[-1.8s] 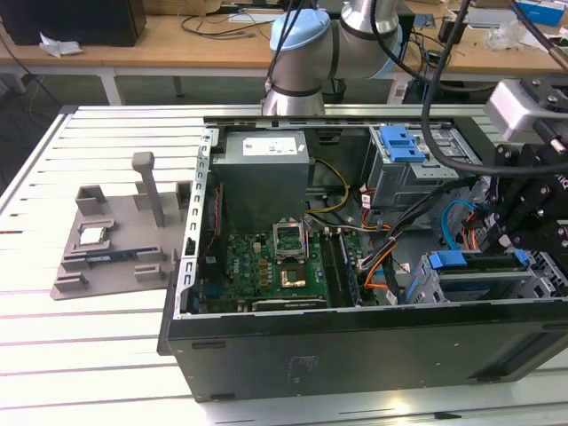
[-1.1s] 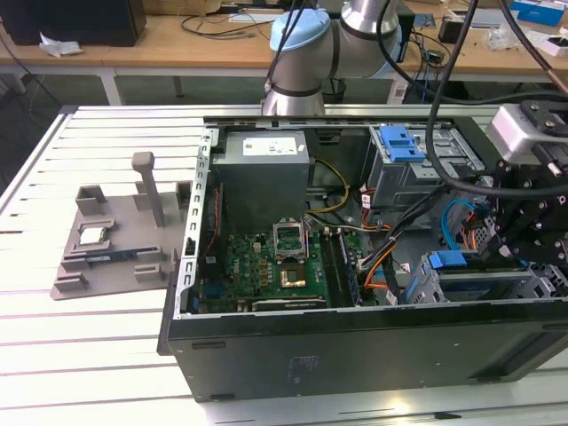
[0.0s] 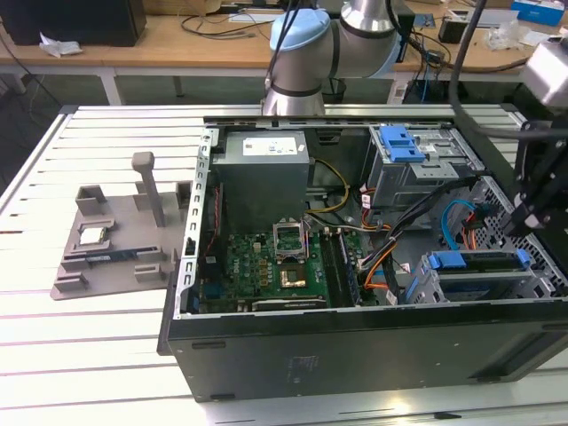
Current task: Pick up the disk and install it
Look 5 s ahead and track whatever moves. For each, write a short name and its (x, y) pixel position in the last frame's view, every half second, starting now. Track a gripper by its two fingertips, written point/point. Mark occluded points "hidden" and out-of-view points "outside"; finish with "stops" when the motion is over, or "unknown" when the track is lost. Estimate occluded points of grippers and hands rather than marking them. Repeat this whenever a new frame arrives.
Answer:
gripper: (515, 231)/(515, 232) (524, 220)/(524, 220) (524, 220)/(524, 220) (522, 217)/(526, 223) (517, 208)/(530, 228) (510, 198)/(522, 216) (500, 193)/(511, 210) (487, 187)/(497, 204) (483, 193)/(492, 209) (481, 196)/(490, 212) (493, 216)/(496, 221)

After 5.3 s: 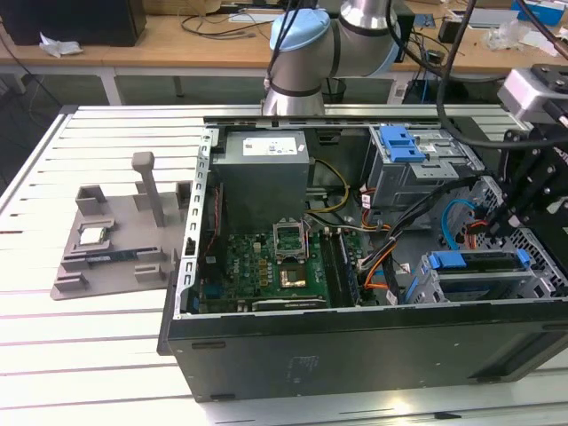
power cable with red and orange wires: (474, 233) (478, 237) (479, 239) (479, 240) (479, 240) (478, 240) (478, 241) (479, 241) (483, 241) stops
gripper: (498, 225)/(501, 229) (503, 236)/(506, 241) (504, 242)/(507, 247) (502, 244)/(505, 248) (501, 242)/(503, 247) (499, 243)/(502, 247) (498, 246)/(501, 251) (498, 246)/(502, 252) (506, 235)/(511, 244) (521, 223)/(521, 223) (521, 222)/(521, 223)

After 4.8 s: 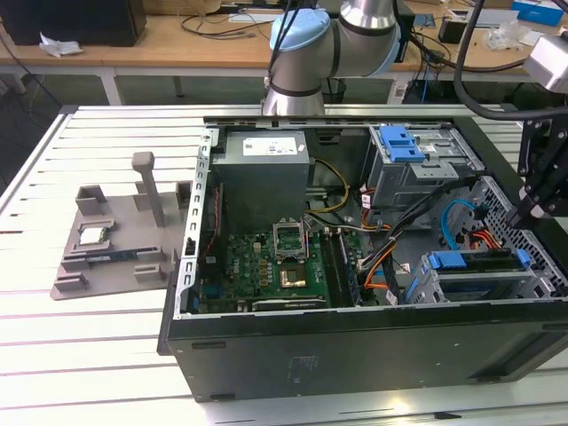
blue SATA data cable: (456, 217) (456, 217) (456, 217) (456, 217) (457, 218) (458, 219) (459, 222) (460, 226) (461, 230) stops
gripper: (521, 222)/(521, 223) (517, 216)/(526, 230) (510, 209)/(522, 227) (491, 201)/(502, 219) (484, 204)/(495, 221) (488, 211)/(490, 215) (489, 214)/(492, 218) (493, 228)/(496, 232) (495, 239)/(498, 244) (496, 244)/(499, 248) (495, 247)/(498, 251)

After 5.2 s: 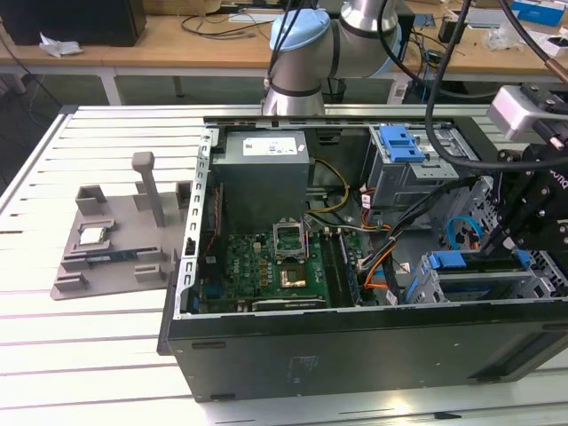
gripper: (495, 248)/(497, 252) (494, 248)/(497, 252) (498, 248)/(501, 252) (498, 250)/(501, 255) (494, 250)/(497, 254) (492, 248)/(494, 253) (492, 248)/(494, 253) (489, 246)/(491, 251) (488, 247)/(490, 251) (487, 244)/(492, 253) (498, 228)/(504, 238)

